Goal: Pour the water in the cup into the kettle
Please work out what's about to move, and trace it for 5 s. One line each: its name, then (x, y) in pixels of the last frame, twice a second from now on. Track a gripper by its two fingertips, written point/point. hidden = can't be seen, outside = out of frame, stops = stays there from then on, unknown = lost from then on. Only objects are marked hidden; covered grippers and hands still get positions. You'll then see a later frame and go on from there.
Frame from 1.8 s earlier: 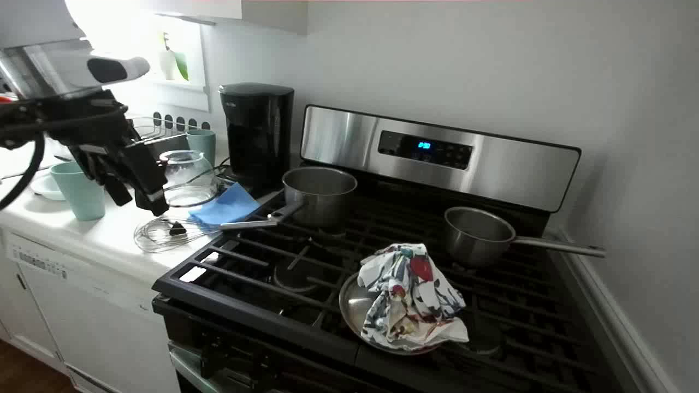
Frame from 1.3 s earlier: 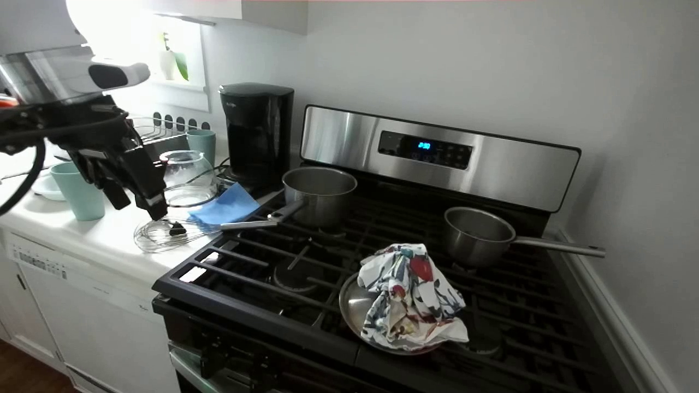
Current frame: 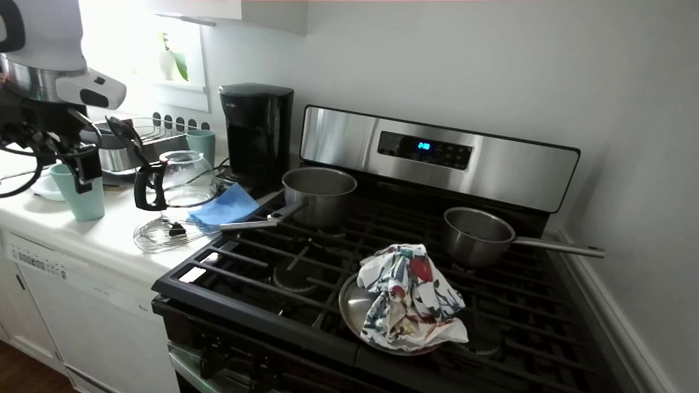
mint green cup: (80, 191) (80, 191) (80, 191) (80, 191) (80, 191) (80, 191) (76, 193) (72, 196) (68, 198) (66, 198) (71, 197)
gripper: (84, 193)/(51, 168) (87, 185)/(54, 160) (79, 181)/(46, 155) (93, 184)/(63, 161) (105, 187)/(77, 166) (104, 192)/(80, 174) (98, 192)/(87, 184) (91, 191)/(89, 190) (86, 199)/(84, 198) (81, 196)/(80, 196) (96, 187)/(94, 187)

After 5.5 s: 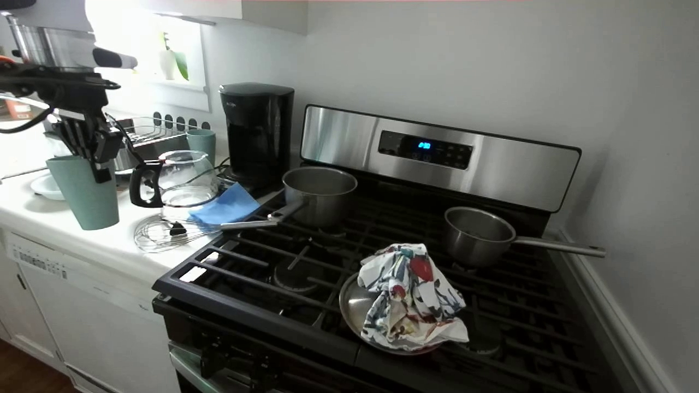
mint green cup: (85, 192) (112, 182) (158, 154) (182, 141) (198, 132) (201, 131) (198, 132) (194, 132) (196, 128) (196, 121) (198, 118)
gripper: (104, 183)/(102, 183) (127, 174)/(125, 174) (169, 142)/(168, 142) (193, 128)/(193, 128) (203, 118)/(202, 119) (204, 116)/(203, 116) (204, 117)/(203, 117) (197, 118)/(196, 119) (196, 114)/(195, 115) (194, 104)/(194, 105) (195, 102)/(195, 104)

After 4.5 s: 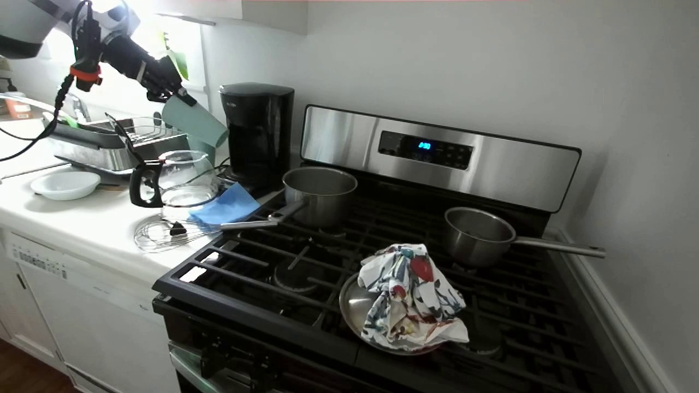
mint green cup: (196, 121) (198, 119) (201, 117) (203, 115) (205, 115) (205, 120) (203, 126) (197, 128) (190, 135) (184, 145) (177, 154)
gripper: (194, 105)/(194, 106) (195, 102)/(195, 104) (197, 100)/(197, 101) (199, 98)/(199, 99) (200, 98)/(200, 99) (204, 103)/(204, 104) (205, 112)/(205, 113) (200, 115)/(199, 115) (195, 117)/(194, 118) (191, 131)/(190, 132) (183, 143)/(182, 143)

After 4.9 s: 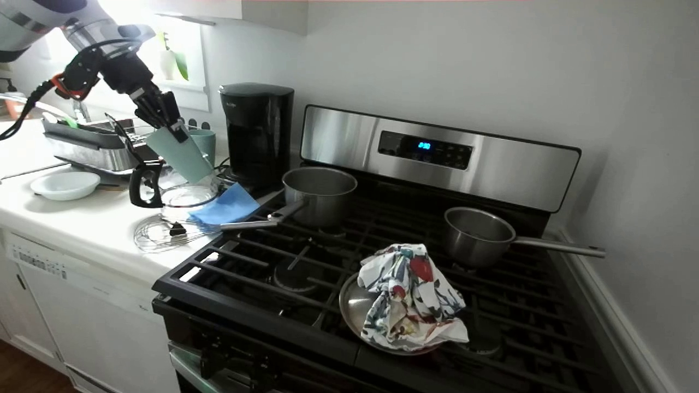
mint green cup: (179, 153) (161, 160) (143, 167) (128, 172) (107, 170) (84, 173) (78, 181) (76, 189) (82, 192) (92, 192) (94, 192)
gripper: (185, 141)/(184, 141) (170, 149)/(169, 149) (155, 156)/(154, 156) (143, 160)/(142, 160) (125, 157)/(123, 157) (101, 160)/(99, 160) (96, 175)/(94, 175) (96, 181)/(94, 181) (99, 185)/(97, 185) (114, 182)/(103, 181) (116, 174)/(84, 169)

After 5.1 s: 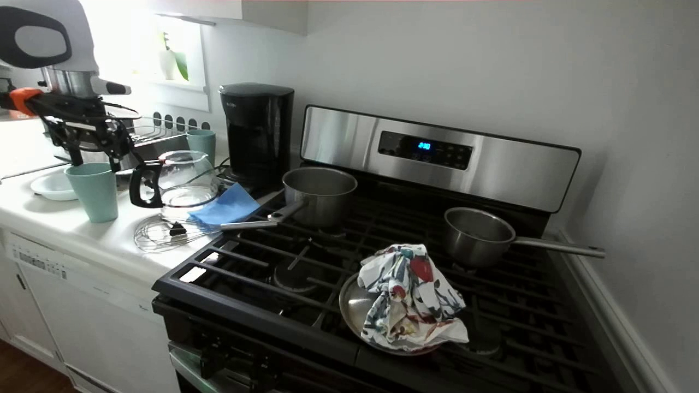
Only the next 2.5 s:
gripper: (115, 172)/(81, 166) (114, 155)/(78, 148) (122, 143)/(106, 142) (136, 132)/(136, 132) (153, 134)/(152, 135) (161, 121)/(157, 122)

